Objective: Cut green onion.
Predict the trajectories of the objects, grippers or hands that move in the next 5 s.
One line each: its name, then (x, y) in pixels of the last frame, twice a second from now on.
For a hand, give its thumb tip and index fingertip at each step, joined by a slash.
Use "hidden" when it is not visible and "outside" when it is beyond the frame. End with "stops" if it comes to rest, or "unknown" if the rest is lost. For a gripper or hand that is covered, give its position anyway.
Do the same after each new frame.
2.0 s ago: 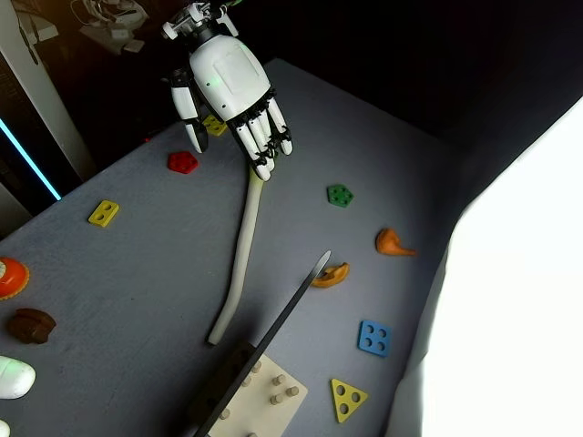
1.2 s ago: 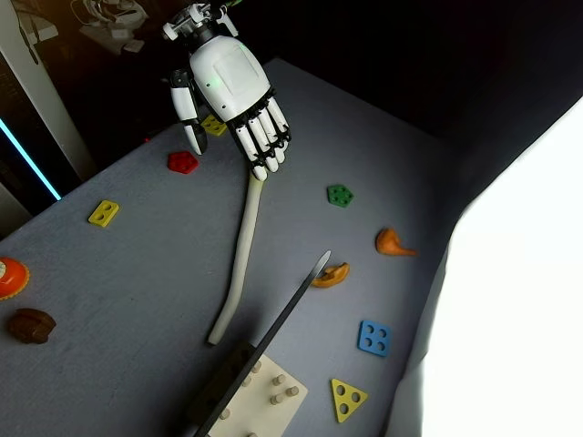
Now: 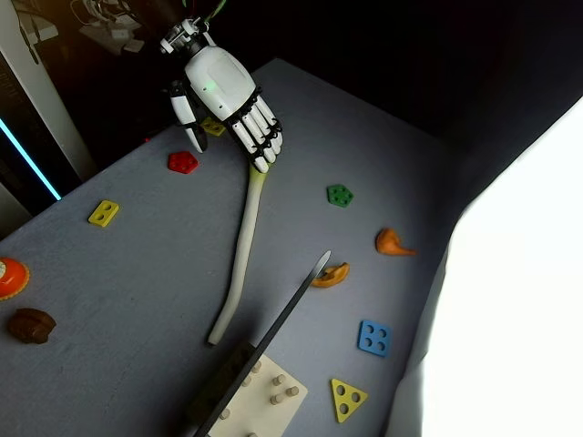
large kitchen knife: (235, 382) (235, 382) (235, 382) (235, 382) (236, 381) (236, 380) (235, 380) (234, 380) (241, 387) (223, 377) (221, 372)
wooden peg board: (247, 401) (247, 401) (247, 401) (247, 401) (246, 399) (245, 398) (245, 398) (245, 398) (244, 400) (227, 388) (226, 389)
left robot hand: outside (46, 435)/(96, 435) (64, 435)/(123, 435) (87, 435)/(150, 435) (101, 435)/(163, 435) (110, 435)/(169, 435) (112, 435)/(169, 435) (114, 435)/(169, 435) (117, 435)/(171, 435) (114, 435)/(164, 435) (114, 435)/(164, 435)
right robot hand: (201, 151)/(265, 172) (192, 157)/(256, 176) (199, 156)/(259, 175) (196, 157)/(256, 176) (193, 158)/(250, 178) (192, 159)/(247, 179) (194, 161)/(251, 178) (197, 162)/(254, 177) (195, 164)/(254, 178) (195, 165)/(251, 180) (199, 166)/(257, 178)

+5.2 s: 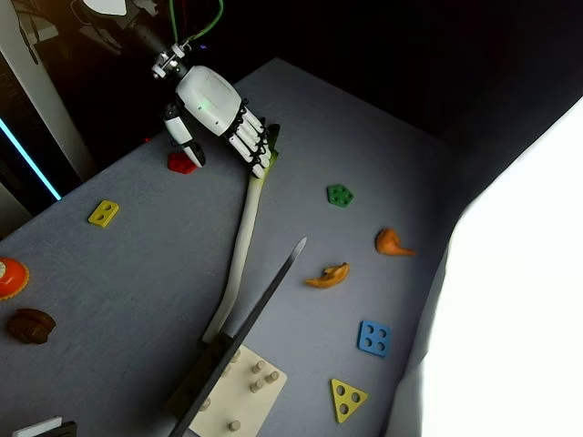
large kitchen knife: (220, 370) (215, 369) (216, 369) (223, 365) (218, 362) (190, 355) (179, 328) (193, 293) (206, 258) (223, 251) (223, 254)
wooden peg board: (226, 390) (227, 392) (229, 394) (236, 398) (241, 401) stops
left robot hand: (114, 435)/(164, 435) (114, 435)/(164, 435) (120, 435)/(168, 435) (123, 435)/(171, 435) (114, 435)/(159, 435) (76, 429)/(114, 435) (59, 395)/(92, 426) (90, 348)/(125, 391) (120, 301)/(158, 355) (155, 286)/(194, 333) (170, 283)/(207, 324)

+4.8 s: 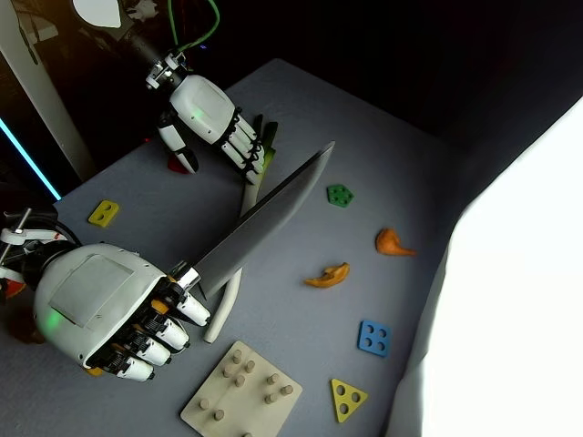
large kitchen knife: (223, 251) (221, 261) (213, 264) (202, 274) (200, 279) (210, 274) (211, 284) (205, 303) (195, 322) (187, 357) (200, 364)
left robot hand: (171, 280)/(208, 321) (168, 290)/(205, 331) (158, 293)/(196, 333) (146, 303)/(185, 346) (142, 307)/(181, 352) (151, 301)/(191, 347) (143, 317)/(183, 369) (123, 349)/(164, 404) (104, 384)/(145, 432) (93, 428)/(134, 435) (102, 435)/(147, 435)
right robot hand: (194, 172)/(255, 183) (195, 171)/(255, 183) (196, 170)/(255, 183) (196, 170)/(255, 183) (196, 170)/(256, 183) (196, 171)/(257, 182) (196, 171)/(257, 183) (197, 171)/(257, 183) (196, 172)/(257, 183) (203, 173)/(263, 184) (214, 175)/(277, 188)

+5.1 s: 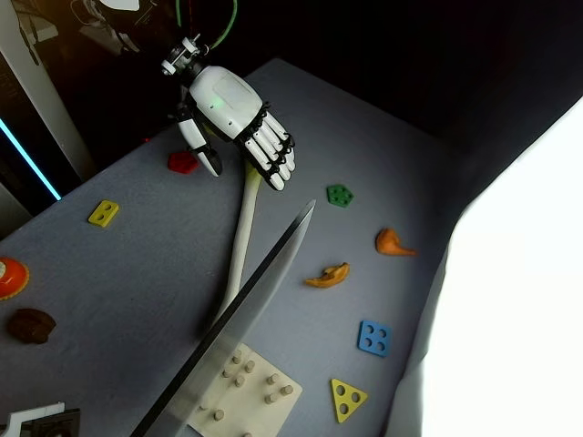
large kitchen knife: (203, 364) (222, 366) (230, 365) (231, 363) (224, 361) (224, 363) (225, 366) stops
left robot hand: (105, 435)/(150, 435) (129, 435)/(174, 435) (139, 435)/(185, 435) (140, 435)/(185, 435) (132, 435)/(178, 435) (133, 435)/(179, 435) (142, 435)/(187, 435) (149, 435)/(193, 435) (149, 435)/(193, 435) (148, 435)/(191, 435) (136, 435)/(182, 435)
right robot hand: (217, 176)/(281, 189) (228, 176)/(291, 197) (236, 168)/(298, 194) (241, 160)/(303, 188) (242, 158)/(307, 184) stops

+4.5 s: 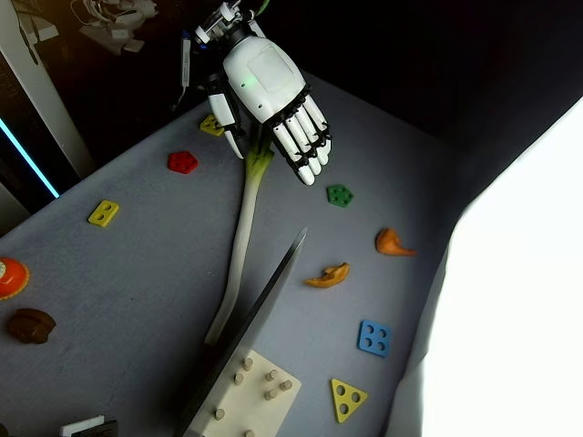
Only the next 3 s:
left robot hand: (148, 435)/(191, 435) (136, 435)/(182, 435) (123, 435)/(173, 435) outside outside outside (0, 273)/(86, 277)

